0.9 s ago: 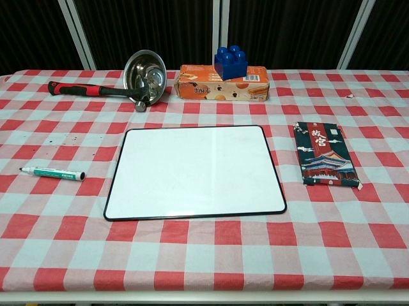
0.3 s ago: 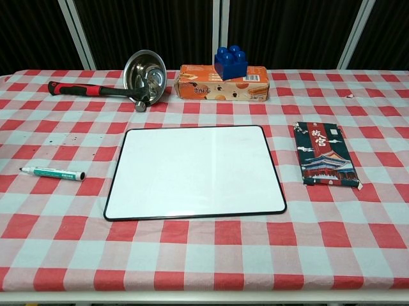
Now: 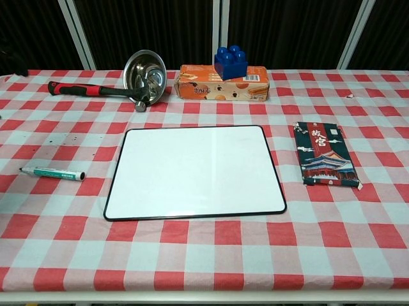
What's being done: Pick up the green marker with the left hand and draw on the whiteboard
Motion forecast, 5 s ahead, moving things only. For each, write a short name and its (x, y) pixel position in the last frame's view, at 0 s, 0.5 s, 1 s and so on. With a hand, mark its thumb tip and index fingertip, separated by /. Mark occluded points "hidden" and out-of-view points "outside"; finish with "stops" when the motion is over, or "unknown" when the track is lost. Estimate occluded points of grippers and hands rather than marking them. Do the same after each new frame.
green marker: (54, 173) (54, 173) (54, 173) (53, 175) (64, 165) (102, 143) (130, 142) (150, 153) (179, 149) (185, 136) (166, 155)
left robot hand: (0, 118)/(26, 75) (59, 158)/(69, 143) (63, 177)/(74, 162) (64, 180)/(73, 166) (74, 169)/(79, 155) (109, 145)/(112, 130) (136, 143)/(141, 127) (158, 155)/(162, 141) (188, 151)/(191, 137) (193, 138)/(196, 124) (175, 157)/(179, 144)

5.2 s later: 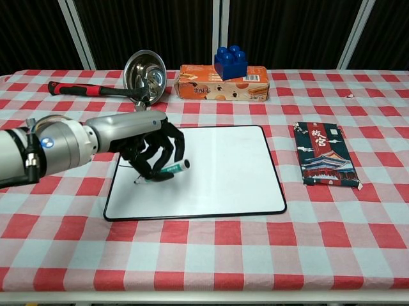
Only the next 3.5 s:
green marker: (164, 172) (163, 153) (172, 157) (190, 160) (162, 135) (89, 119) (80, 137) (74, 148)
left robot hand: (174, 175)/(178, 161) (171, 155)/(174, 139) (180, 159)/(183, 144) (199, 162)/(202, 146) (172, 139)/(176, 122) (105, 118)/(110, 104) outside outside

